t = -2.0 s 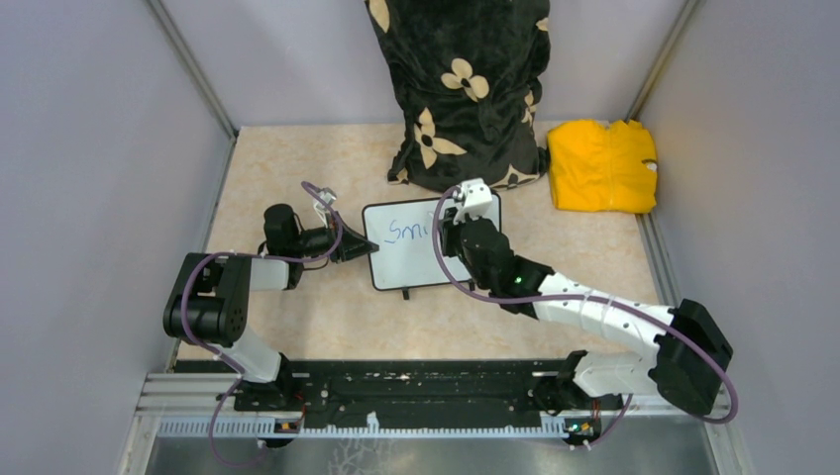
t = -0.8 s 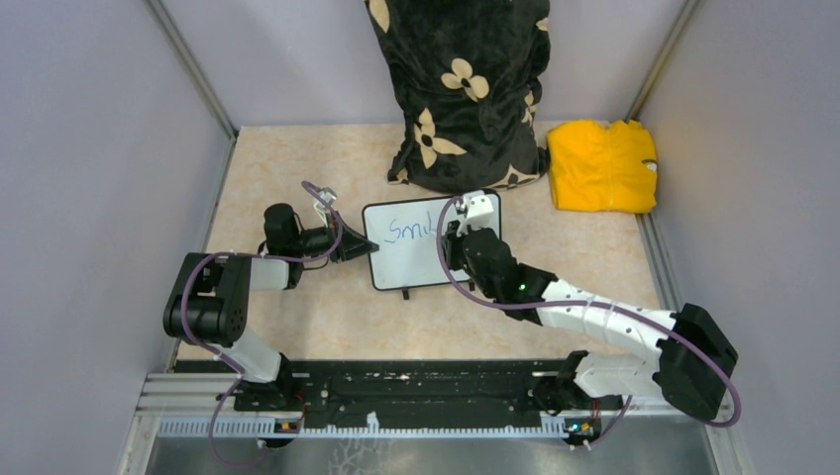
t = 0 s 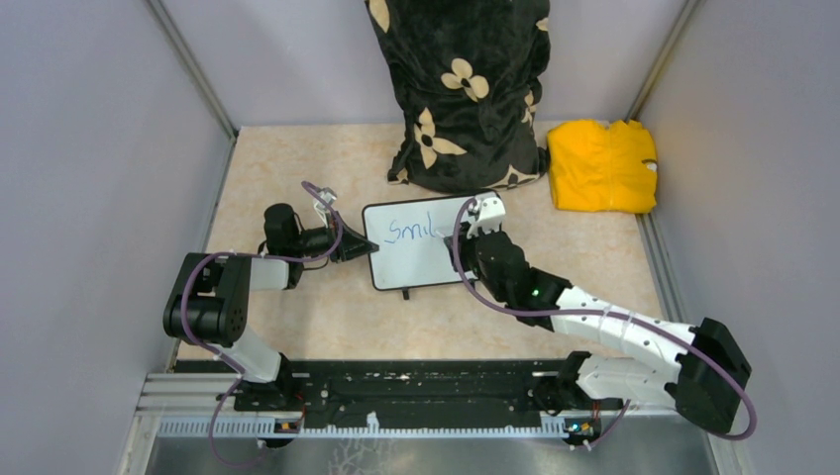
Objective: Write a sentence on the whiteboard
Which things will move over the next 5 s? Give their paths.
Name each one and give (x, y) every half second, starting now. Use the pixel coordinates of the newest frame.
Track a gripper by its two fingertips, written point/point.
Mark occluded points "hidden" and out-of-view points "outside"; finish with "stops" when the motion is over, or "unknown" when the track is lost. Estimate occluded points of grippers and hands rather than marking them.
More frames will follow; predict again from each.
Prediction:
marker pen: (448, 241) (450, 240) (452, 239) (452, 236) (451, 234) (451, 237) (455, 240) (458, 239) (446, 239) (439, 230) (437, 228)
robot's right gripper: (447, 237)/(451, 236) (445, 238)/(449, 237) (449, 236)/(453, 235) (452, 231)/(456, 231) (450, 229)/(454, 228) (447, 234)/(451, 233) (452, 239)/(457, 238) (458, 237)/(462, 236) (441, 235)/(445, 233) (435, 226)/(439, 225) (435, 227)/(439, 226)

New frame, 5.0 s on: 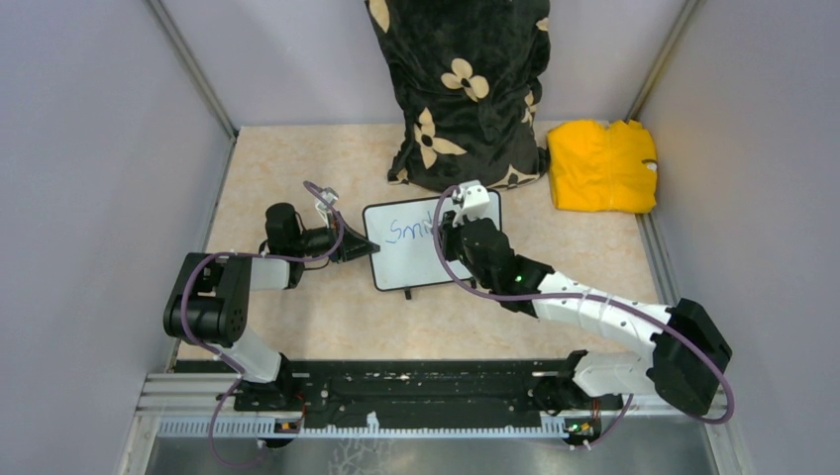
marker pen: (437, 228) (437, 229) (450, 223) (471, 245) (467, 244) (470, 241) (471, 240) (470, 244) (442, 261) (414, 275) (410, 274)
robot's right gripper: (435, 227)/(439, 226) (435, 227)/(439, 226) (449, 220)/(453, 219) (470, 242)/(474, 241) (466, 241)/(471, 240) (468, 239)/(472, 239) (467, 241)/(471, 241) (470, 233)/(474, 232) (438, 259)/(442, 257) (412, 272)/(416, 270) (406, 267)/(410, 265)

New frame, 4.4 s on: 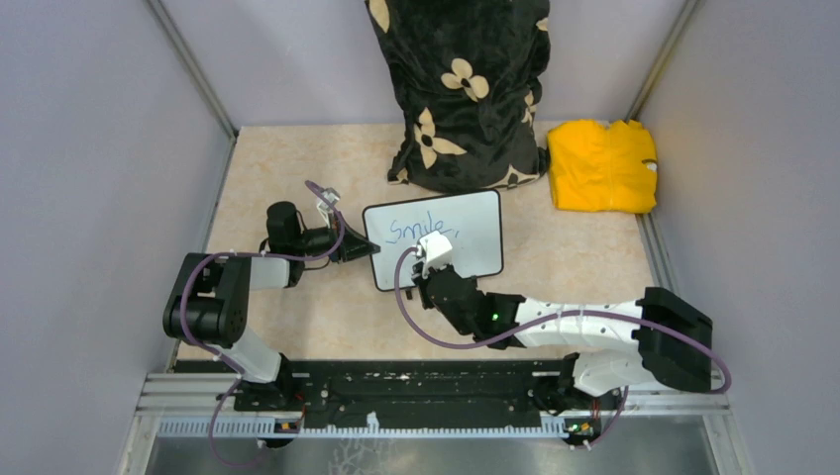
robot's right gripper: (414, 274)/(418, 271) (406, 267)/(409, 265) (406, 268)/(410, 266) (405, 268)/(409, 266) (402, 270)/(406, 268) (405, 276)/(409, 274) (413, 280)/(416, 278) (409, 283)/(413, 281) (398, 281)/(402, 278) (404, 264)/(408, 262) (409, 260)/(414, 258)

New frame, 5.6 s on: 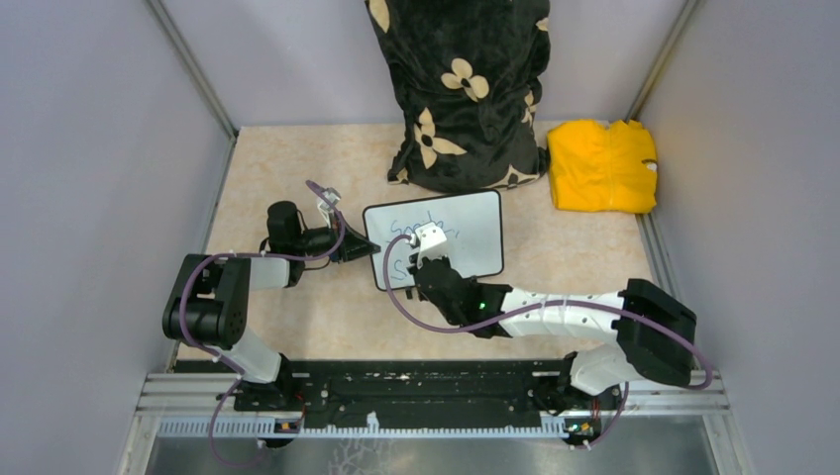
marker pen: (412, 269) (415, 272) (418, 277) (418, 277) (416, 275) (415, 273) (420, 272) (427, 272) stops
robot's right gripper: (416, 267)/(420, 266) (419, 271)/(423, 269) (423, 281)/(427, 279) (422, 276)/(426, 274) (416, 274)/(420, 272) (417, 273)/(421, 272) (422, 274)/(426, 272) (427, 270)/(431, 269) stops

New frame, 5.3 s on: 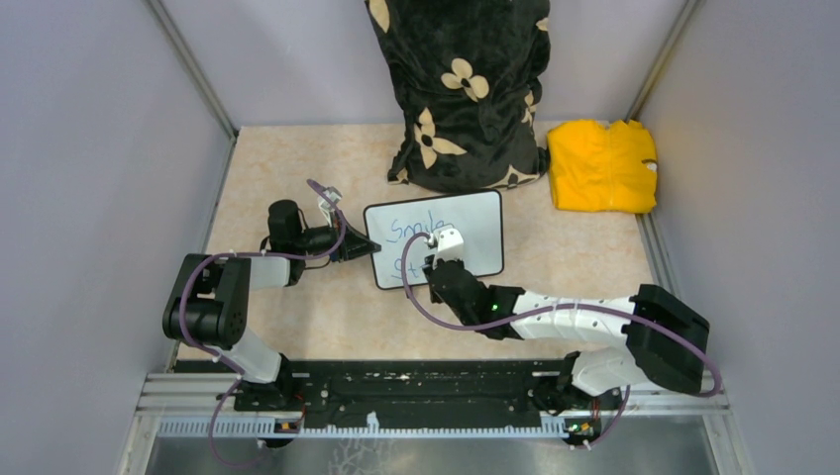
marker pen: (428, 270) (429, 272) (431, 272) (432, 270) (432, 269) (433, 269) (435, 267) (436, 264) (439, 265) (442, 267) (447, 263)
robot's right gripper: (428, 272)/(432, 270) (431, 275)/(435, 274) (436, 274)/(440, 272) (435, 270)/(439, 268) (435, 269)/(440, 267) (436, 269)/(440, 268) (438, 261)/(442, 260) (438, 261)/(442, 260) (441, 265)/(446, 264) (443, 267)/(447, 266) (448, 262)/(452, 261)

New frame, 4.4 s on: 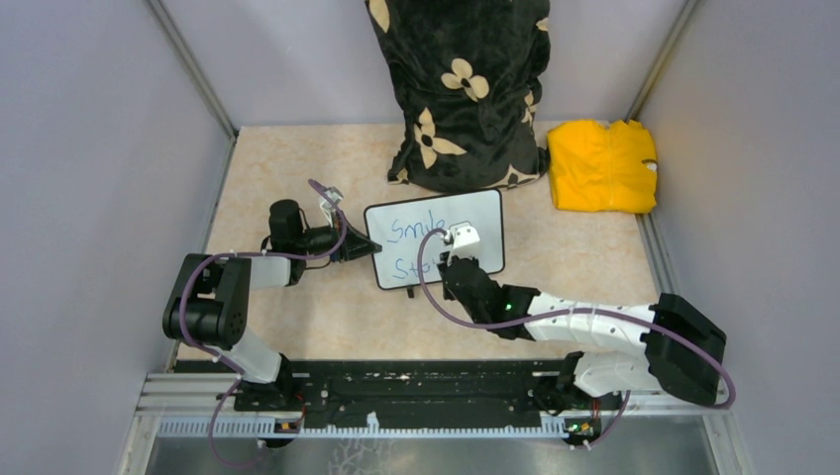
marker pen: (441, 268) (448, 262) (446, 264) (444, 267) (440, 273) (453, 265) (458, 261) (459, 261) (459, 261) (461, 265) (463, 271)
robot's right gripper: (442, 268)/(446, 267) (447, 262)/(451, 261) (447, 263)/(451, 261) (445, 272)/(449, 271) (440, 281)/(444, 280) (447, 267)/(451, 265) (461, 254)/(465, 252) (457, 253)/(461, 252) (458, 254)/(462, 253) (459, 260)/(463, 259) (462, 274)/(466, 273)

